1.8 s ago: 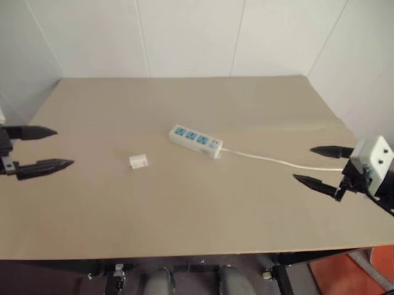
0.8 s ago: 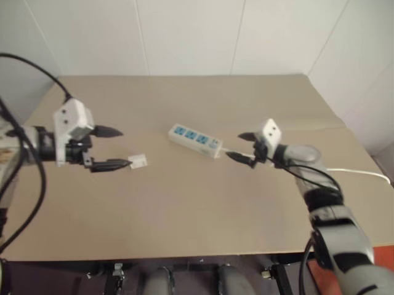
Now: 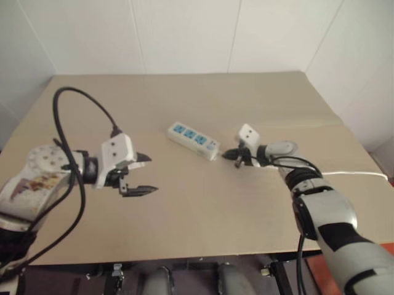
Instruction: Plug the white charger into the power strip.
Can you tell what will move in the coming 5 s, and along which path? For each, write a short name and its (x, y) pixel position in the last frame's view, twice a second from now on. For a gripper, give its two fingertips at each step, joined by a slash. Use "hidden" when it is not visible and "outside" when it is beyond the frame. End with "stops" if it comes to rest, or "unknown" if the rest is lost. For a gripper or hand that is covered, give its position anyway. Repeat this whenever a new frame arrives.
white power strip with blue sockets: (194, 141) (189, 167) (193, 173) (193, 173) (193, 173) (191, 173) (189, 177) (184, 184) stops
left gripper: (152, 160)/(159, 189) (143, 158)/(149, 187) (131, 152)/(138, 179) (129, 154)/(136, 183) (128, 156)/(135, 186) (126, 158)/(133, 187) (133, 140)/(138, 167) (141, 121)/(143, 144) (133, 141)/(135, 159) (133, 151)/(137, 168) (135, 156)/(139, 173)
right gripper: (222, 154)/(222, 156) (223, 179)/(221, 182) (227, 175)/(221, 192) (221, 171)/(212, 189) (217, 170)/(205, 189) (215, 171)/(203, 189) (213, 173)/(203, 193) (209, 175)/(203, 197) (207, 175)/(200, 198) stops

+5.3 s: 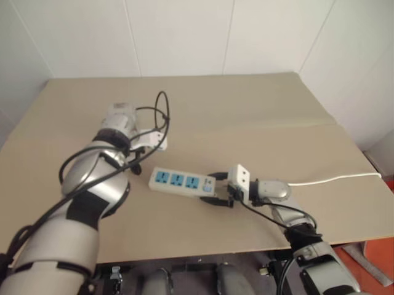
white power strip with blue sockets: (182, 183) (182, 183) (182, 183) (179, 190) (177, 196) (176, 198) stops
white charger: hidden hidden (154, 139) (185, 147) (182, 169) (185, 179) (188, 184) (188, 188) (188, 191) (188, 193) (188, 195)
left gripper: (135, 159)/(139, 175) (135, 164)/(138, 170) (158, 136)/(164, 143) (187, 134)/(195, 143) (186, 157)/(191, 167) (190, 167)/(194, 177) (192, 174)/(196, 184) (192, 177)/(196, 187) (192, 180)/(195, 192) (193, 183)/(195, 195) (193, 186)/(196, 197)
right gripper: (207, 175)/(199, 198) (207, 175)/(199, 198) (207, 175)/(199, 198) (203, 177)/(199, 200) (200, 183)/(197, 206) (199, 184)/(197, 208) (199, 185)/(197, 209) stops

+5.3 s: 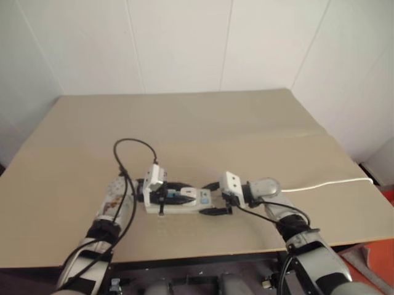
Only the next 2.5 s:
left gripper: (193, 187)/(196, 199) (179, 188)/(179, 213) (127, 192)/(126, 222) (101, 197)/(103, 227) (105, 187)/(110, 216) (116, 171)/(119, 197)
right gripper: (201, 188)/(199, 211) (198, 190)/(196, 214) (197, 187)/(195, 214) (238, 182)/(239, 209) (270, 184)/(270, 211) (272, 178)/(267, 205)

